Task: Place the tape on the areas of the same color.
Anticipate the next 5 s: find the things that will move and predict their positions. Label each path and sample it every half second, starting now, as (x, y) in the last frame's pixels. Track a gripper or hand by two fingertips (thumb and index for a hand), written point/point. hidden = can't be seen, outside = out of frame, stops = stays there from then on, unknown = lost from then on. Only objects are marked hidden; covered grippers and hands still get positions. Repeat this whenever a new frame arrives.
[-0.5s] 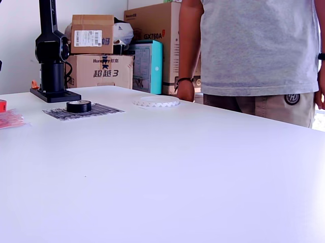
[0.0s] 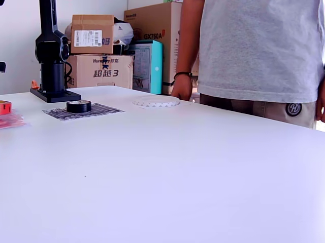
red tape roll: (0, 108) (1, 110) (1, 113) (1, 115) stops
black robot gripper: outside outside outside outside outside outside outside outside (87, 18)/(92, 7) (84, 23)/(89, 10) (81, 29)/(86, 12)
human hand on the left: (182, 103)/(173, 100) (184, 100)/(176, 97) (185, 96)/(179, 94) (188, 94)/(181, 93) (194, 95)/(187, 95) (204, 98)/(197, 99) (210, 101)/(203, 103) (209, 101)/(202, 103) (209, 101)/(201, 103) stops

